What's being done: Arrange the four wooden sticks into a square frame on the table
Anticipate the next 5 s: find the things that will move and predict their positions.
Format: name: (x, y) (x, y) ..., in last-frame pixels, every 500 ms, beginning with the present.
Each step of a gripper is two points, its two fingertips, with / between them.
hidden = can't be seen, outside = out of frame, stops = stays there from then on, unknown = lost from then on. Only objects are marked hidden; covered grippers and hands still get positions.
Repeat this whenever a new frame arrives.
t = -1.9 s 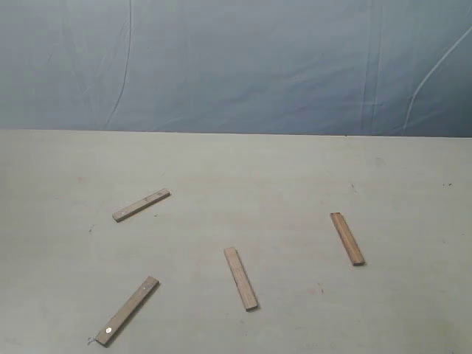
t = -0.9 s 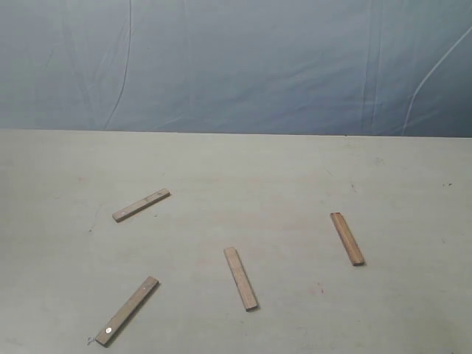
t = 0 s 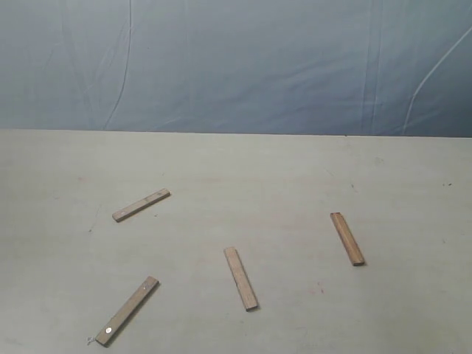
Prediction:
pale wooden stick with dark marks: (141, 205) (141, 205) (141, 205) (141, 205) (141, 205) (141, 205) hidden hidden hidden (198, 159) (219, 194)
plain pale wooden stick: (240, 279) (240, 279) (240, 279) (240, 279) (242, 278) (212, 232) (176, 207) (150, 218) (137, 219) (172, 183) (203, 206)
robot's right gripper: outside outside (362, 191)/(377, 188) (243, 263)/(272, 251) (224, 283)/(253, 270) (217, 242)/(230, 236) (152, 207)/(165, 201) (138, 217)/(150, 211) (127, 230)/(139, 223) (175, 167)/(188, 165) (205, 213)/(217, 209)

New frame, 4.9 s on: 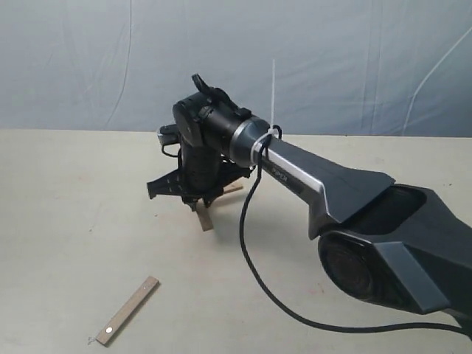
pale wooden stick with dark marks: (215, 191) (236, 205) (252, 215) stops
plain pale wooden stick: (199, 203) (218, 220) (234, 234) (234, 234) (234, 234) (234, 234) (234, 231) (233, 227) (233, 227) (234, 231) (234, 234)
orange-brown wooden stick: hidden hidden (347, 239) (347, 239) (347, 239) (343, 239) (321, 234) (294, 228) (277, 226) stops
robot's right gripper: (193, 206)/(205, 203) (230, 224)/(244, 222) (225, 234)/(238, 232) (271, 190)/(293, 187) (333, 241)/(359, 238) (328, 239)/(347, 236) (282, 218)/(295, 217) (268, 222)/(281, 221) (263, 222)/(286, 221) (237, 198)/(266, 190) (210, 232)/(240, 226)

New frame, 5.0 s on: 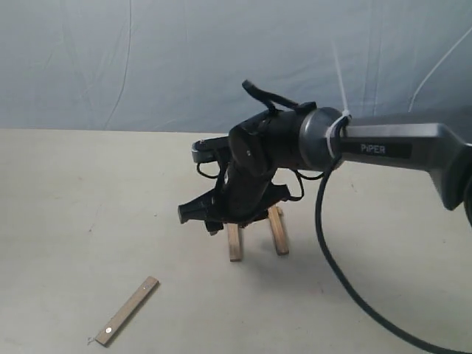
wooden stick with two metal dots: (128, 311) (128, 311) (128, 311) (126, 313) (125, 314) (130, 314) (136, 314) (137, 314) (201, 297) (278, 292) (266, 283)
robot's right gripper: (210, 232)/(240, 226) (166, 235)/(195, 216) (174, 257)/(191, 229) (126, 331)/(120, 295) (124, 333)/(121, 311) (130, 320)/(130, 315) (153, 296)/(154, 288) (126, 339)/(135, 301) (161, 300)/(164, 285) (275, 306)/(273, 292) (264, 293)/(261, 279)

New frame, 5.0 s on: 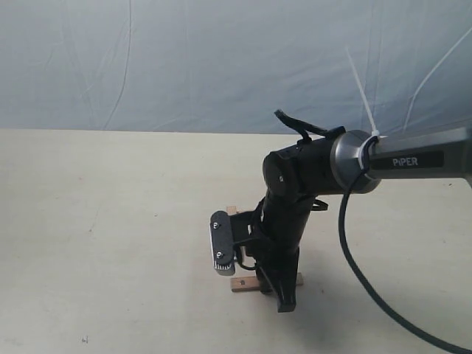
pale wooden stick with dark marks: (252, 215) (252, 215) (252, 215) (250, 220) (247, 225) (254, 231) (257, 237) (247, 214) (244, 217) stops
plain pale wooden stick: (234, 234) (234, 234) (234, 234) (230, 239) (227, 245) (233, 251) (238, 254) (228, 231) (222, 231) stops
orange-brown wooden stick: hidden (277, 228) (277, 228) (277, 236) (277, 244) (284, 251) (286, 253) (272, 231) (266, 232) stops
wooden stick with two metal dots: (266, 283) (266, 283) (266, 283) (266, 283) (266, 283) (266, 283) (265, 277) (251, 249) (244, 250) (245, 253) (246, 254)
robot's right gripper: (264, 293)/(261, 279) (246, 272)/(251, 238) (271, 216)/(300, 209) (269, 224)/(281, 221) (285, 227)/(299, 227) (273, 246)/(287, 246) (276, 252)/(290, 251) (264, 214)/(278, 214) (257, 229)/(270, 229) (256, 215)/(281, 216) (380, 220)/(380, 220)

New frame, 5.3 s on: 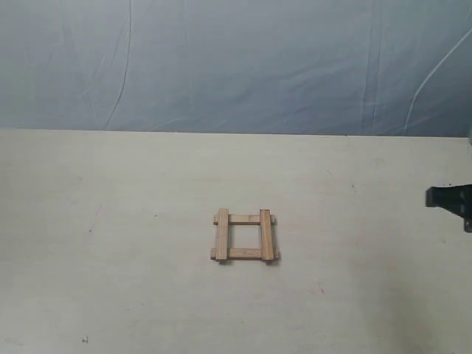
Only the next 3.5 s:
robot's right gripper: (467, 228)/(467, 228) outside outside outside outside stops

